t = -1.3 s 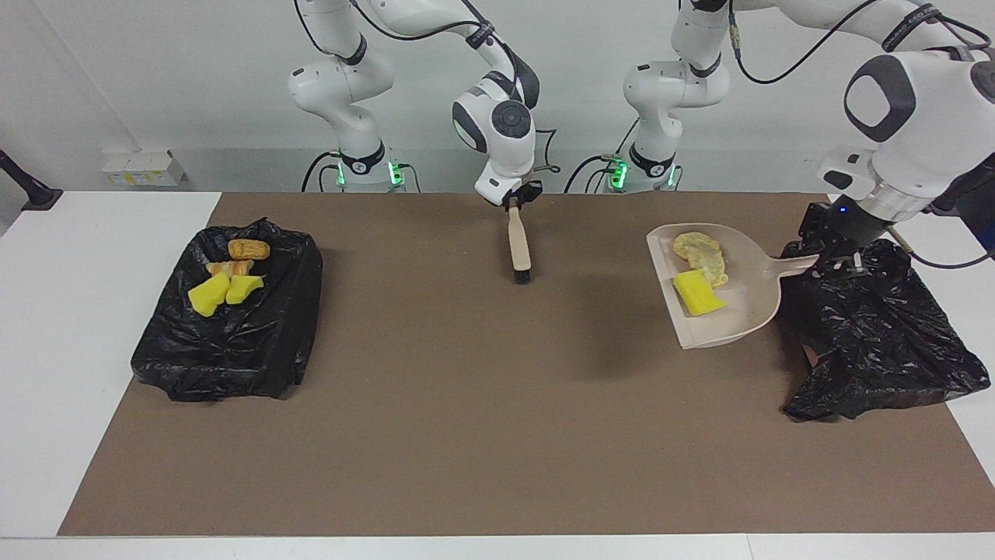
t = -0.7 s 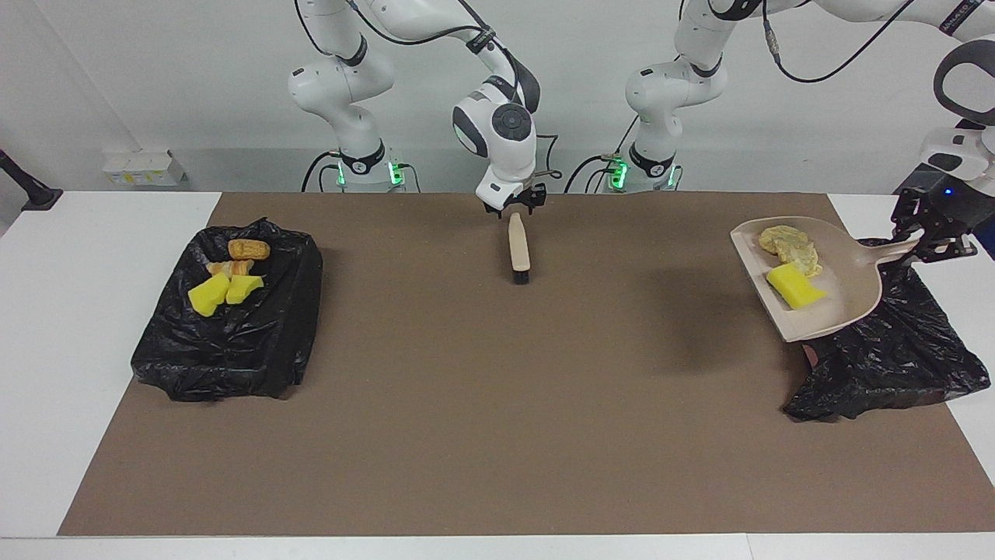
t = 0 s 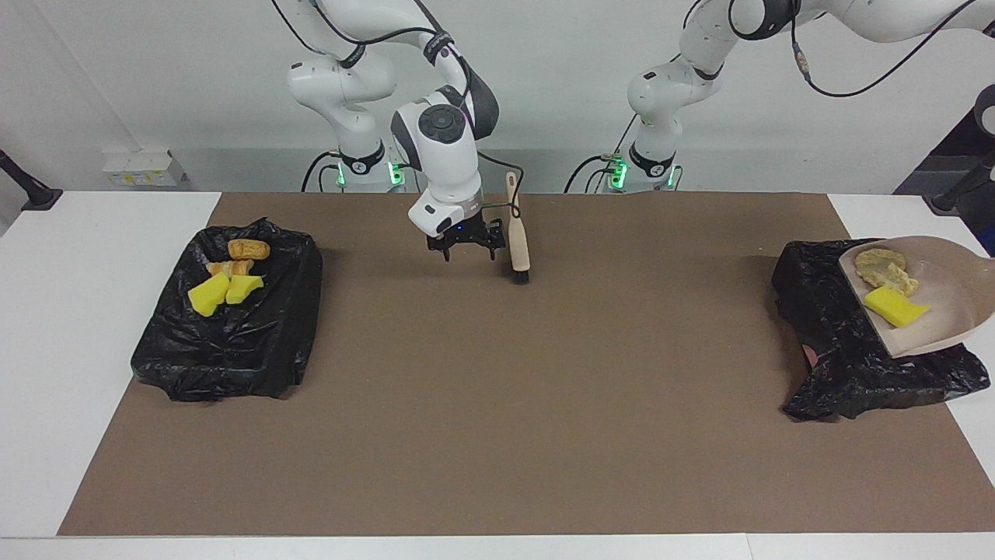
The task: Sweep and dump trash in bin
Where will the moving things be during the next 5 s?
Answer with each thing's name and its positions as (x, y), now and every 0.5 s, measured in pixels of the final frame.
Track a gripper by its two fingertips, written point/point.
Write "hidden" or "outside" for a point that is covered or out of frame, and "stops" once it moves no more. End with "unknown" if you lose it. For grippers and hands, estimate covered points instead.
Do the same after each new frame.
beige dustpan: (925, 292) (948, 297) (947, 283) (957, 244) (909, 253) (838, 283) (796, 303) (687, 317) (557, 347) (538, 362) (532, 365)
yellow sponge piece: (895, 306) (874, 323) (875, 324) stops
pale pastry piece: (894, 278) (828, 282) (826, 275) (826, 278) (826, 278) hidden hidden (826, 278) stops
pale pastry piece: (878, 261) (894, 269) (860, 287) (860, 289) hidden hidden hidden (860, 289) stops
robot's left gripper: outside outside outside outside (975, 181)/(991, 193) (868, 218)/(886, 227) (770, 233)/(787, 239) (661, 241)/(677, 246) (565, 275)/(580, 278) (539, 298)/(554, 301) (522, 293)/(550, 296)
robot's right gripper: (450, 257)/(492, 256) (430, 266)/(473, 266) (379, 273)/(427, 276) (262, 239)/(316, 246) (218, 205)/(271, 209) (209, 170)/(264, 173) stops

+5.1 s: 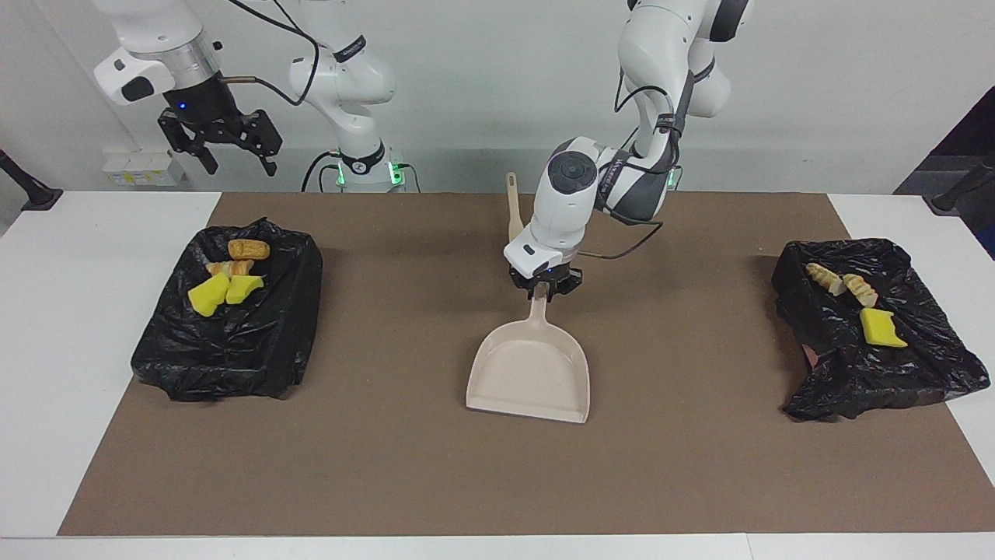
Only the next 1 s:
robot's left gripper: (520, 291)/(557, 293) (595, 281)/(641, 282) (683, 261)/(733, 265)

